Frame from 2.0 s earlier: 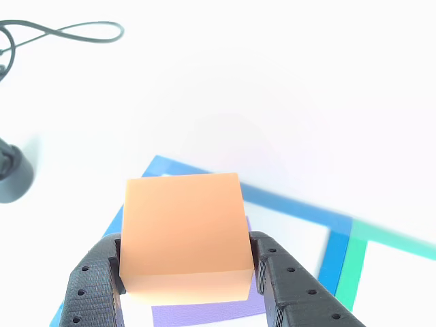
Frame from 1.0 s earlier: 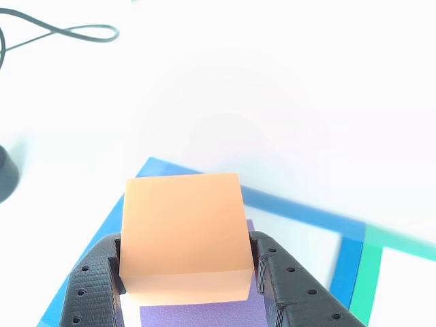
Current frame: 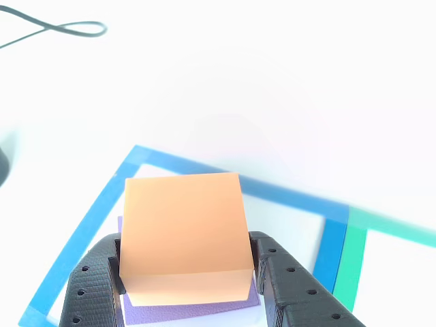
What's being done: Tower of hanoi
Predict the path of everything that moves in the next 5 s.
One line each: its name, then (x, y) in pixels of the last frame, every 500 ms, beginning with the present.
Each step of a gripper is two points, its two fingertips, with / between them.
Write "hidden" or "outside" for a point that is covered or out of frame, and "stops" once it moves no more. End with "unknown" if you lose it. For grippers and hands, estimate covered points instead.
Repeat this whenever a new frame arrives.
orange cube: (187, 240) (181, 281) (176, 323) (97, 242) (15, 202) (1, 221) hidden hidden hidden hidden hidden
small blue cube: hidden hidden hidden (407, 278) (270, 140) (212, 136) (178, 195) (167, 221) (156, 247) (157, 270) (192, 271)
green cube: hidden hidden hidden (391, 281) (266, 149) (210, 146) (180, 212) (170, 244) (159, 276) (161, 304) (193, 306)
robot gripper: (117, 234)/(252, 233) (90, 238)/(251, 233) (63, 242)/(250, 234) (208, 236)/(250, 234) (213, 237)/(250, 234) (184, 238)/(250, 234) (67, 241)/(250, 234) (60, 242)/(250, 233) (53, 243)/(250, 233) (65, 240)/(250, 233) (104, 236)/(250, 233)

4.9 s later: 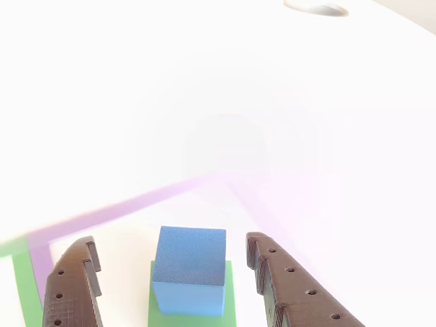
orange cube: hidden hidden hidden hidden (5, 300) (24, 270) (31, 249) (1, 263) hidden hidden hidden
small blue cube: (190, 270) (198, 272) (213, 269) (213, 269) (213, 269) (213, 269) (213, 269) (213, 269) (212, 270) (201, 274) (165, 279)
green cube: (192, 305) (199, 309) (204, 310) (247, 313) (294, 269) (336, 262) (380, 259) (429, 271) (435, 273) (423, 259) (368, 255)
robot gripper: (91, 236)/(250, 233) (158, 233)/(250, 233) (175, 234)/(250, 233) (175, 234)/(250, 234) (175, 234)/(250, 234) (175, 234)/(250, 234) (175, 234)/(250, 234) (175, 234)/(250, 233) (173, 233)/(250, 233) (166, 233)/(249, 232) (188, 234)/(250, 233)

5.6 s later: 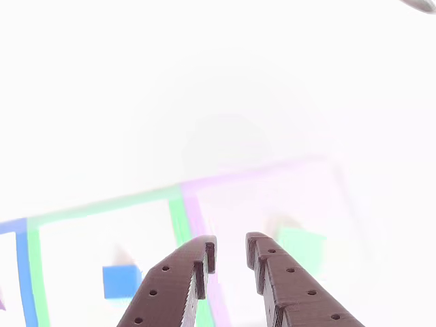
small blue cube: (122, 284) (82, 290) (41, 295) (1, 301) hidden hidden hidden hidden hidden hidden hidden
green cube: (300, 251) (240, 240) (180, 229) (120, 218) (136, 216) (131, 225) (144, 229) (161, 223) (175, 232) (189, 241) (200, 248)
robot gripper: (213, 236)/(250, 234) (159, 239)/(250, 234) (104, 241)/(250, 234) (49, 244)/(250, 234) (41, 245)/(250, 233) (41, 245)/(250, 233) (41, 245)/(250, 233) (49, 243)/(250, 233) (83, 240)/(250, 233) (117, 236)/(250, 233) (144, 233)/(251, 234)

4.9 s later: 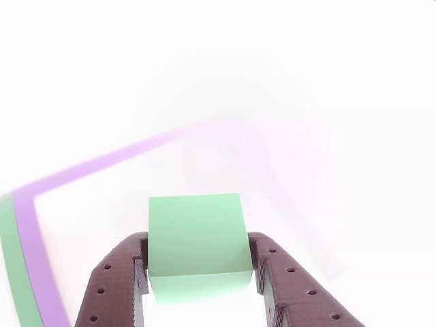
orange cube: hidden hidden (22, 230) (79, 182) (140, 179) (179, 184) (165, 262) (204, 278) (203, 280) (201, 274) (191, 298)
small blue cube: hidden hidden (149, 212) (233, 195) (309, 229) (379, 266) (394, 326) hidden hidden hidden hidden
green cube: (200, 248) (200, 248) (200, 248) (200, 248) (200, 248) (200, 248) (200, 248) (200, 248) (200, 248) (198, 243) (187, 268)
robot gripper: (144, 233)/(251, 234) (144, 234)/(251, 234) (144, 234)/(251, 234) (144, 234)/(251, 234) (144, 234)/(251, 233) (144, 233)/(251, 233) (144, 233)/(251, 233) (144, 233)/(251, 233) (144, 233)/(251, 233) (141, 234)/(251, 233) (94, 237)/(250, 233)

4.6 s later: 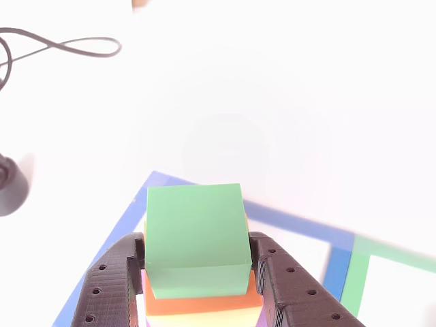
orange cube: (201, 272) (189, 305) (178, 326) (134, 192) (83, 166) (19, 199) hidden hidden hidden hidden hidden
small blue cube: hidden hidden hidden (290, 230) (243, 181) (204, 204) (175, 209) (170, 238) (164, 260) (159, 262) (163, 255)
green cube: (198, 241) (184, 275) (176, 319) (128, 186) (75, 158) (7, 188) hidden hidden hidden hidden hidden
robot gripper: (140, 234)/(251, 233) (82, 238)/(250, 233) (152, 234)/(250, 234) (214, 237)/(250, 234) (192, 237)/(250, 234) (94, 237)/(250, 234) (53, 243)/(250, 233) (45, 245)/(250, 233) (46, 244)/(250, 233) (54, 242)/(250, 233) (87, 237)/(250, 233)

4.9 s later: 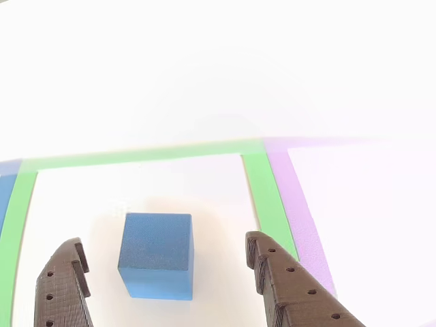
orange cube: hidden hidden hidden hidden (7, 272) (114, 215) (188, 201) (211, 208) (223, 263) (225, 302) (210, 310)
small blue cube: (157, 256) (186, 250) (213, 251) stops
green cube: hidden hidden hidden hidden (1, 266) (107, 208) (186, 194) (211, 201) (224, 250) (226, 291) (209, 298)
robot gripper: (78, 238)/(250, 233) (123, 234)/(250, 233) (173, 233)/(251, 233) stops

